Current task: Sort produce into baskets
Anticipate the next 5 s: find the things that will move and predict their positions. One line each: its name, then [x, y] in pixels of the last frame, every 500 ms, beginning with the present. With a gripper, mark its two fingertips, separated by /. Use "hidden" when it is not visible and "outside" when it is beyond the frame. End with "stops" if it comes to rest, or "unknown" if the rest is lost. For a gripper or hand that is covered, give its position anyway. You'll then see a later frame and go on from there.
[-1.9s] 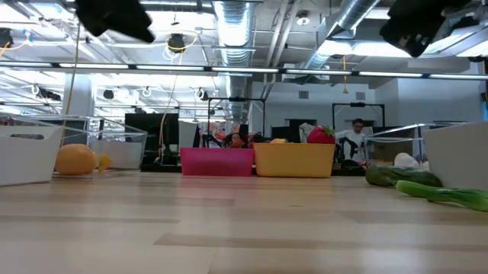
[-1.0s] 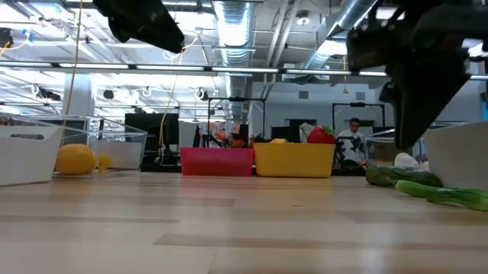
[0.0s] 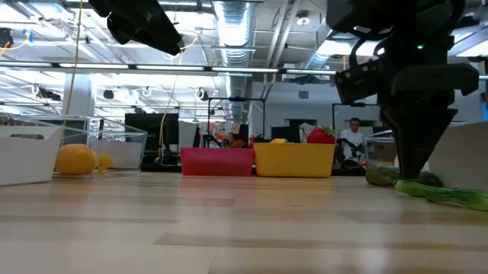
green chili pepper: [426, 191] [428, 191] [435, 190] [440, 187] [443, 137] hidden hidden hidden hidden hidden hidden
robot's right gripper: [410, 178]/[408, 177] [406, 178]/[404, 177] [414, 194]/[410, 192] [413, 194]/[411, 192] [417, 147]/[413, 148] [434, 87]/[427, 91] outside/[486, 73] outside outside outside outside

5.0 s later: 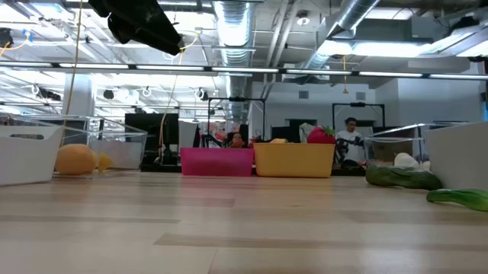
red chili pepper: hidden hidden hidden hidden hidden hidden [482, 76] [476, 32] [484, 48] [481, 58] hidden
robot's left gripper: [178, 50]/[178, 42] [178, 50]/[178, 42] [178, 50]/[178, 42] [178, 50]/[178, 42] [178, 50]/[178, 42] [178, 50]/[178, 42] [187, 28]/[188, 20] [170, 39]/[170, 34] [141, 67]/[139, 62] [124, 70]/[120, 64] [125, 76]/[123, 72]

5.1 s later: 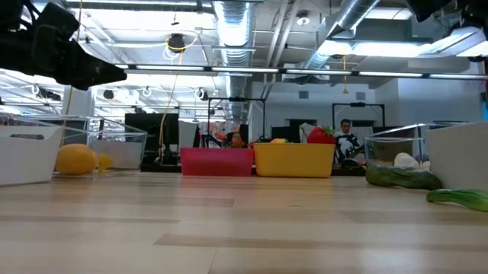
green leafy vegetable: [463, 199] [463, 199] [463, 199] [463, 199] [463, 199] [463, 199] [463, 199] [466, 188] [469, 136] [471, 84] [482, 85]
robot's right gripper: outside outside [480, 62]/[482, 69] [398, 29]/[410, 53] [427, 139]/[438, 146] [452, 188]/[460, 184] [465, 211]/[469, 203] [474, 203]/[474, 200] [472, 129]/[470, 130] [485, 79]/[480, 80] outside

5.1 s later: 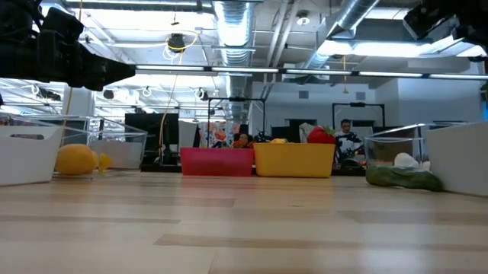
robot's right gripper: outside outside outside [362, 94]/[377, 104] [326, 90]/[343, 102] [334, 102]/[351, 108] [359, 128]/[381, 127] [380, 159]/[384, 147] [388, 179]/[392, 161] [382, 185]/[388, 168] [375, 187]/[382, 177]

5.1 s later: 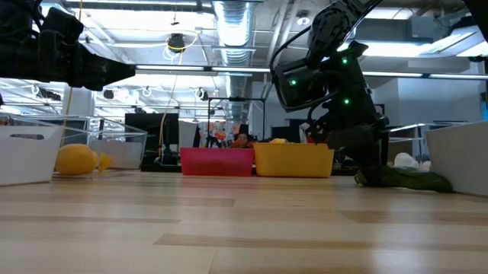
dark green cucumber: [405, 179] [419, 145] [432, 111] [446, 77] hidden hidden hidden hidden hidden hidden hidden
robot's right gripper: [374, 187]/[382, 177] [371, 180]/[378, 173] [378, 140]/[387, 138] [416, 85]/[427, 90] outside outside [380, 39]/[387, 51] [336, 39]/[337, 43] [337, 45]/[337, 46] [347, 50]/[346, 51] [357, 49]/[357, 51]

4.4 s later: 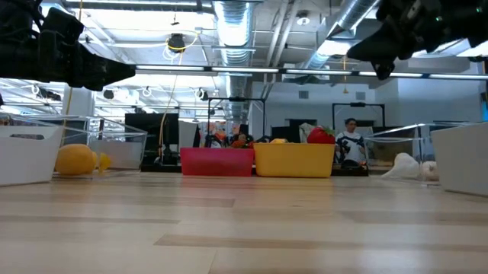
robot's right gripper: [346, 54]/[345, 55] [353, 54]/[352, 55] [366, 58]/[365, 59] [360, 81]/[359, 82] [362, 86]/[361, 88] [377, 82]/[376, 84] stops

